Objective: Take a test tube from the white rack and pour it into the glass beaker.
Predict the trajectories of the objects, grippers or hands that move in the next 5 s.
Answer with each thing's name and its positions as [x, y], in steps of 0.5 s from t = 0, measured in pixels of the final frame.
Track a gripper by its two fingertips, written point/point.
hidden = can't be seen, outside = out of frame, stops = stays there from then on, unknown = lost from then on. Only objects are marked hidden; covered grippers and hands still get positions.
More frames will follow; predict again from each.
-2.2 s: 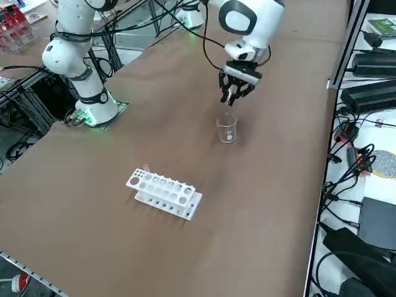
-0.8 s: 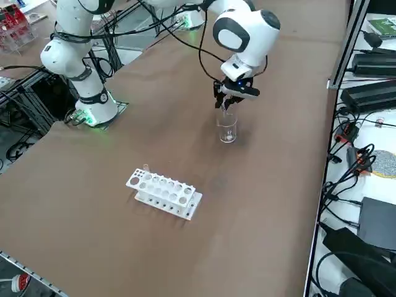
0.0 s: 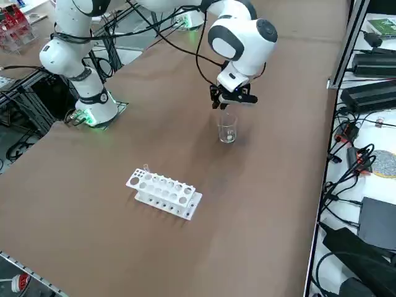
clear glass test tube: [220, 103] [220, 101] [220, 99] [219, 100] [216, 107] [213, 114] [205, 126] [180, 151] [156, 176] [163, 175] [165, 175]
gripper: [216, 108]/[220, 108] [216, 108]/[220, 108] [214, 108]/[218, 109] [213, 108]/[217, 108] [212, 108]/[216, 108] [213, 113]/[217, 114] [200, 127]/[204, 130] [171, 145]/[175, 149] [147, 173]/[150, 177] [155, 172]/[159, 176] [157, 174]/[160, 178]

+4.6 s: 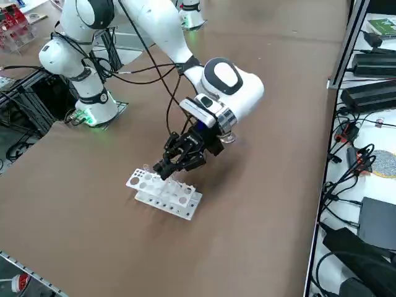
clear glass test tube: [165, 175] [165, 175] [165, 175] [166, 177] [168, 181] [170, 184] [172, 187] stops
gripper: [156, 172]/[159, 176] [157, 173]/[160, 176] [157, 170]/[160, 174] [157, 174]/[161, 177] [159, 177]/[163, 181] [162, 184]/[165, 187] [163, 185]/[167, 189] [163, 172]/[180, 189] [170, 142]/[189, 162] [179, 108]/[200, 126] [187, 71]/[211, 81]

